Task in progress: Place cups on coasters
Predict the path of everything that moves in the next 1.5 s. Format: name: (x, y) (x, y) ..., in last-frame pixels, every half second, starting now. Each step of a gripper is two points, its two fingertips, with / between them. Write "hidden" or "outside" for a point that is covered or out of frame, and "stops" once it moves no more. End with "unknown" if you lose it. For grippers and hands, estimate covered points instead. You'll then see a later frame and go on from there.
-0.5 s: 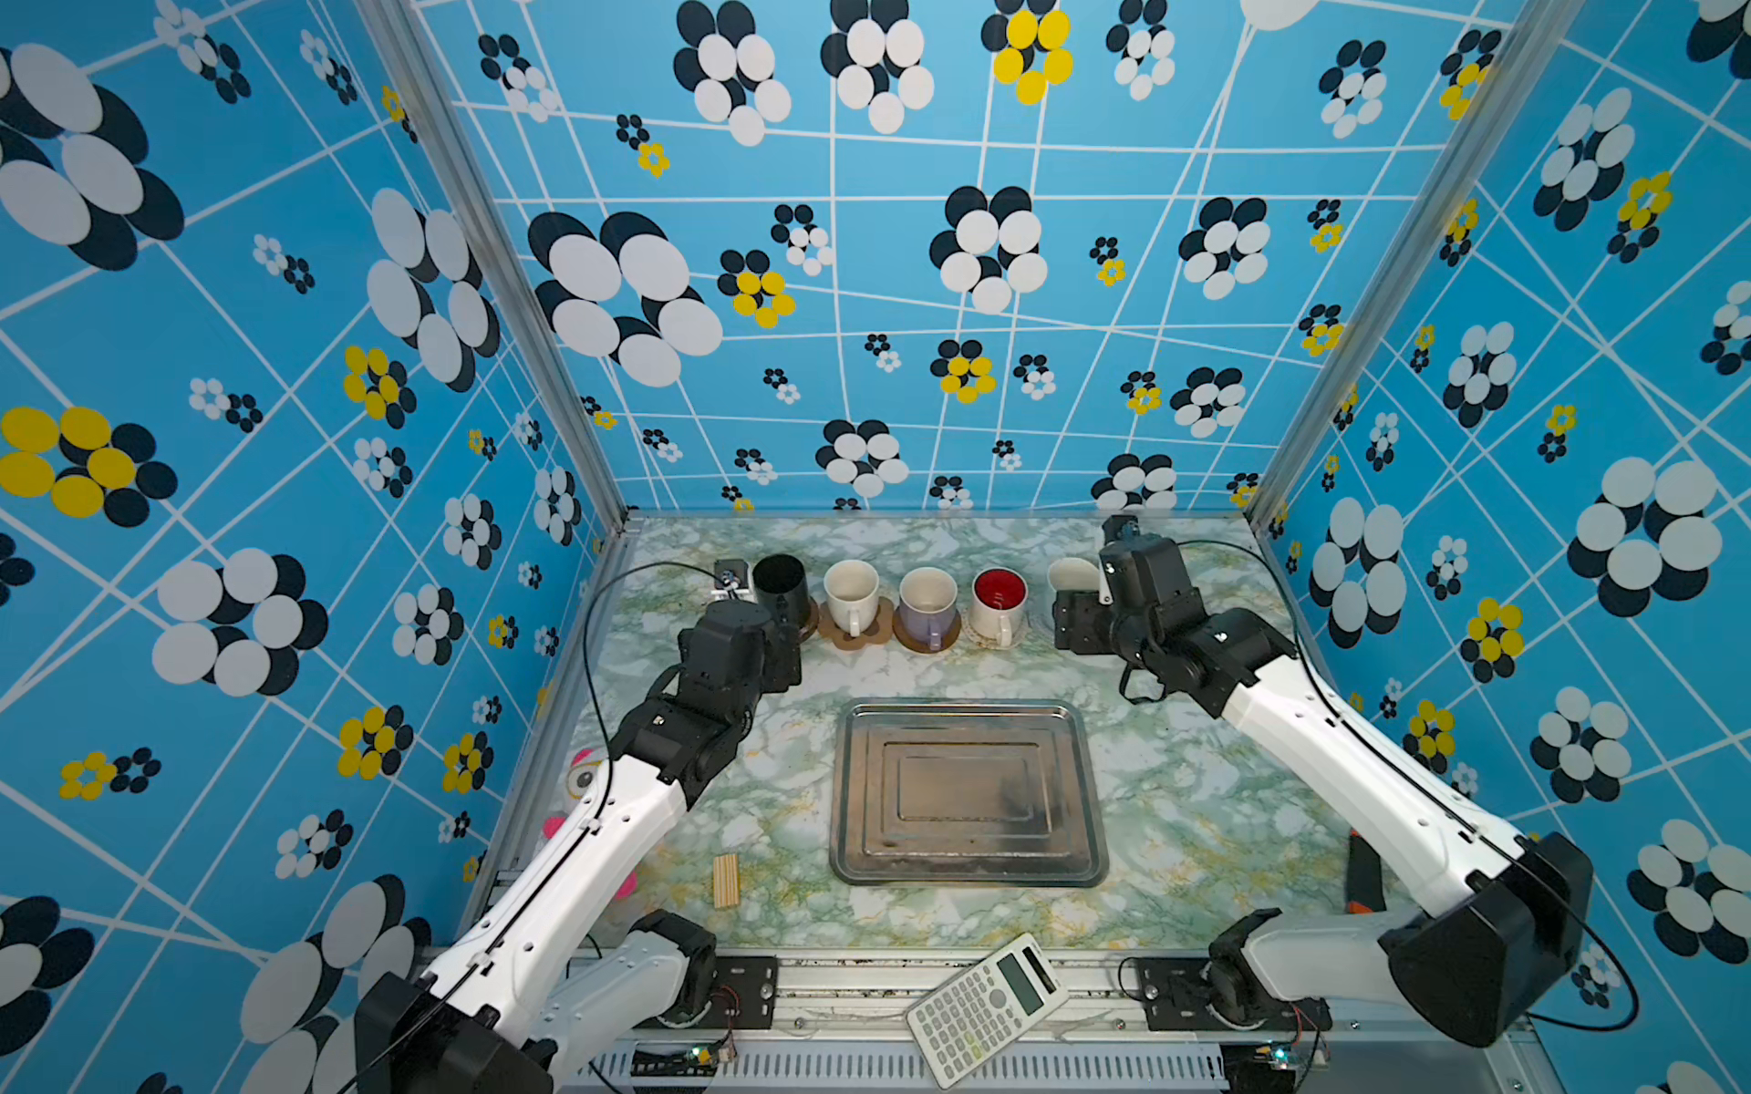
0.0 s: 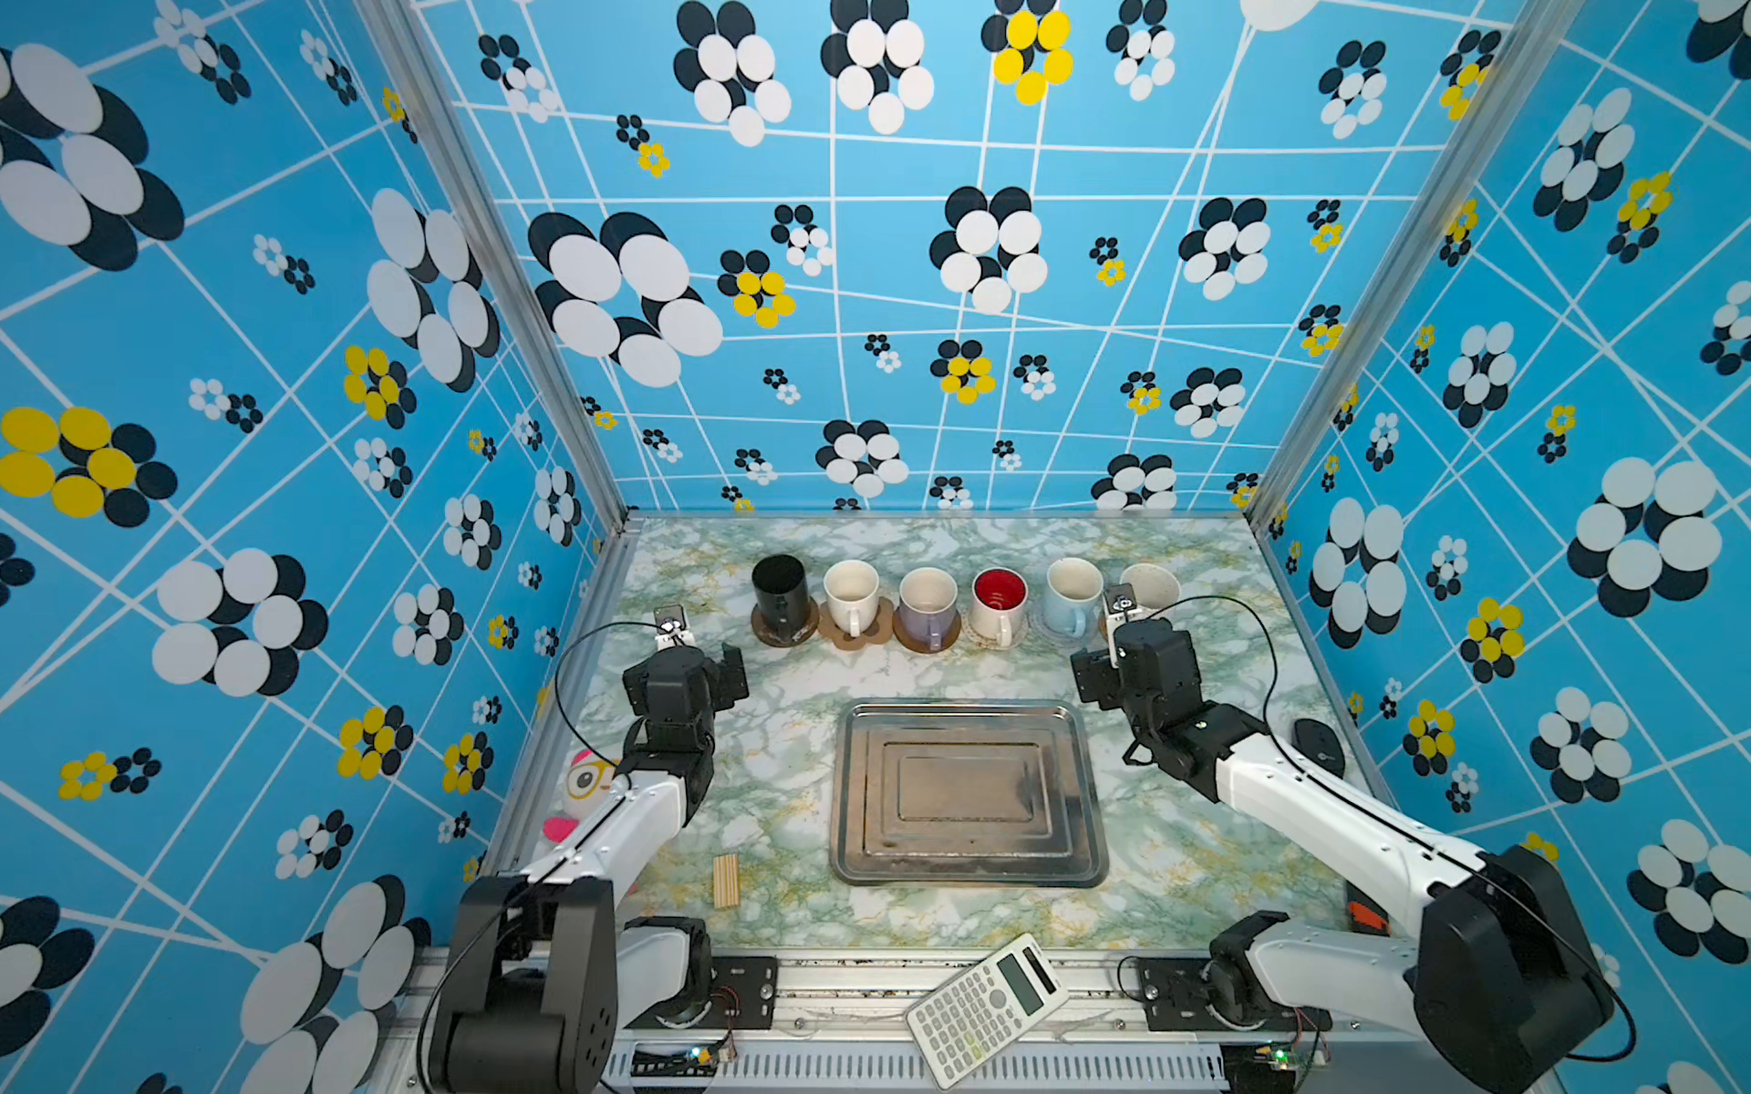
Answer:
right gripper: (1075, 659)/(1127, 651) (1112, 655)/(1164, 654) (1131, 662)/(1182, 666) (1135, 662)/(1185, 670)

